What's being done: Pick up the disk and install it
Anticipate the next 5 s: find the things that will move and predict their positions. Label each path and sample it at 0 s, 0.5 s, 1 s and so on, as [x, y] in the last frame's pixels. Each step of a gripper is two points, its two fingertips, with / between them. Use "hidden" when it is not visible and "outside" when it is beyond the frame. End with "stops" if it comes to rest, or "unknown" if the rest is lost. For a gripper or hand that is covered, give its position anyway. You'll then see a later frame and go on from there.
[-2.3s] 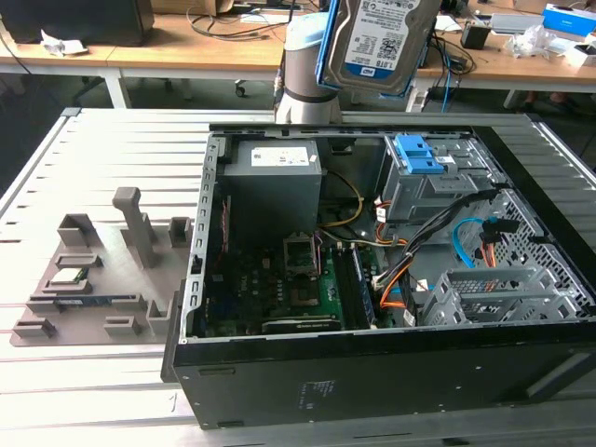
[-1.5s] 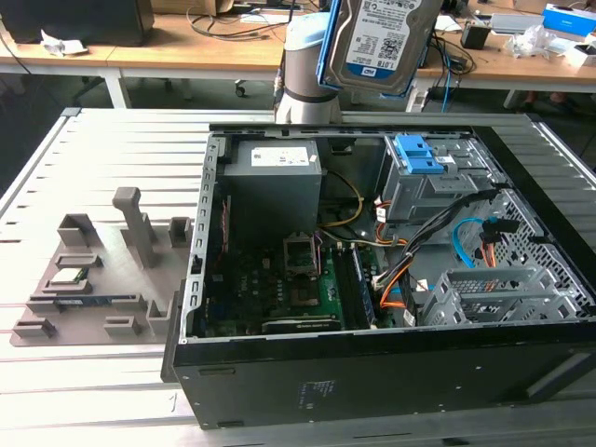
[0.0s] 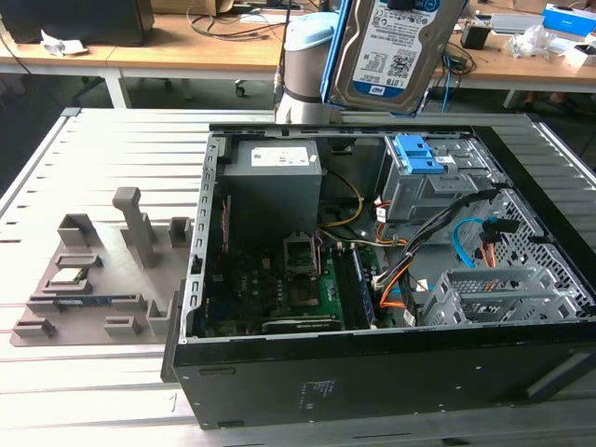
hard disk in blue caddy: [395, 29] [397, 33] [400, 37] [402, 41] [405, 46] [408, 50] [411, 55] [413, 60] [415, 64] [417, 68] [421, 73]
gripper: [390, 16]/[396, 27] [393, 21]/[400, 32] [395, 25]/[403, 36] [397, 28]/[405, 40] [398, 32]/[406, 43] [400, 36]/[408, 47] [405, 45]/[414, 57] [407, 49]/[416, 62] [409, 53]/[418, 66] [411, 57]/[421, 70] [413, 60]/[423, 74]

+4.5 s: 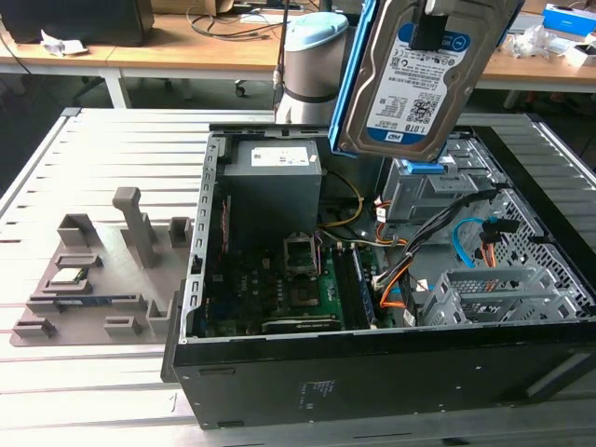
hard disk in blue caddy: [417, 68] [421, 73] [424, 79] [427, 84] [432, 92] [436, 99] [436, 102] [436, 105] [436, 108] [436, 116] [436, 123]
gripper: [411, 57]/[421, 70] [413, 60]/[423, 74] [417, 67]/[427, 81] [420, 73]/[430, 87] [424, 81]/[435, 96] [427, 89]/[439, 105] [423, 86]/[433, 103] [424, 86]/[433, 106] [427, 99]/[437, 120] [427, 109]/[437, 130] [428, 114]/[438, 135]

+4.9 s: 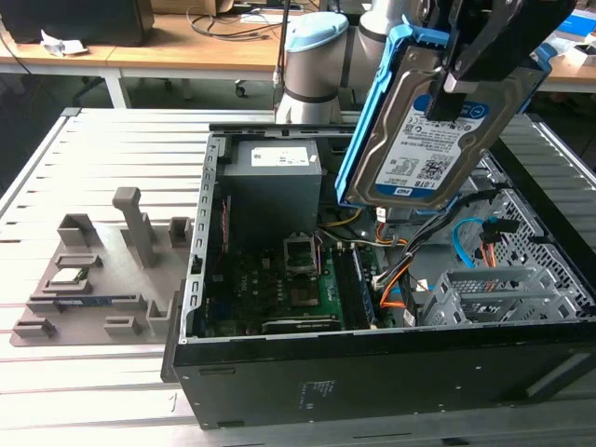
hard disk in blue caddy: [436, 122] [436, 126] [435, 131] [434, 138] [432, 142] [431, 147] [430, 153] [428, 158] [426, 163] [425, 168] [424, 172]
gripper: [428, 113]/[438, 133] [428, 118]/[437, 139] [428, 124]/[437, 144] [427, 129]/[436, 150] [427, 133]/[436, 153] [425, 138]/[434, 159] [424, 143]/[433, 163] [424, 147]/[432, 167] [423, 151]/[431, 171] [421, 157]/[429, 178] [420, 160]/[429, 181]

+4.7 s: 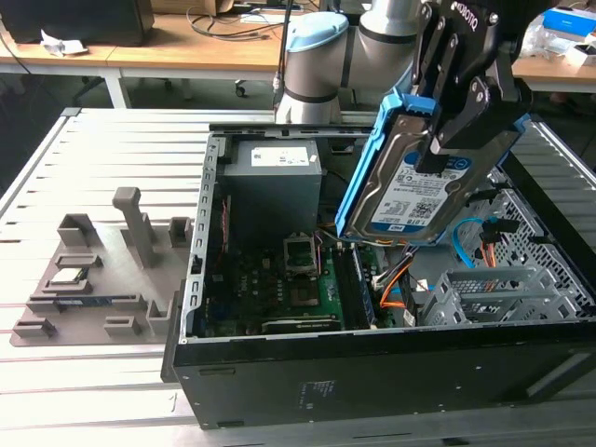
hard disk in blue caddy: [425, 170] [424, 173] [427, 175] [436, 178] [440, 183] [445, 187] [455, 189] [474, 190] [505, 192] [527, 195] [543, 198]
gripper: [421, 159]/[429, 179] [420, 161]/[428, 182] [420, 164]/[428, 184] [431, 166]/[440, 186] [435, 172]/[445, 192] [438, 175]/[447, 195] [445, 177]/[455, 197] [464, 177]/[475, 196] [497, 175]/[509, 195] [522, 174]/[537, 194] [542, 174]/[558, 193]

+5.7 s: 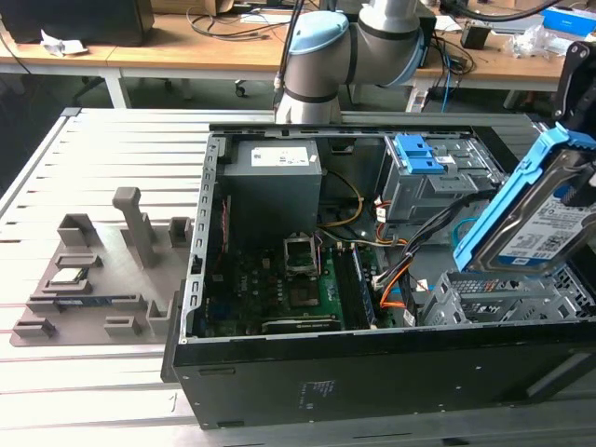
hard disk in blue caddy: [565, 203] [570, 210] [570, 210] [569, 211] [568, 212] [568, 216] [563, 223] [557, 231] [550, 237] [543, 242] [532, 244]
gripper: [550, 182]/[566, 202] [554, 188]/[571, 209] [555, 188]/[571, 209] [554, 189]/[571, 209] [552, 190]/[569, 210] [552, 193]/[568, 213] [550, 198]/[566, 218] [544, 207]/[559, 227] [539, 214]/[553, 234] [531, 217]/[545, 237] [518, 219]/[532, 239]

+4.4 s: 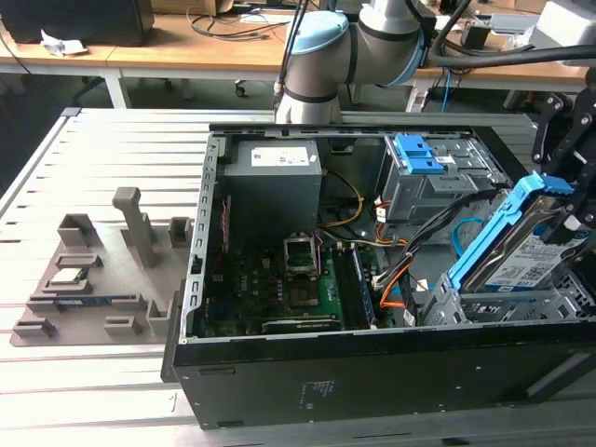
hard disk in blue caddy: [545, 241] [534, 244] [527, 250] [522, 255] [521, 257] [521, 257] [509, 271] [497, 286] [485, 300] stops
gripper: [533, 216]/[547, 236] [521, 218]/[534, 238] [514, 223]/[527, 243] [509, 231]/[522, 251] [508, 232]/[521, 252] [508, 232]/[521, 252] [507, 229]/[523, 255] [510, 235]/[519, 250] [514, 242]/[514, 242] stops

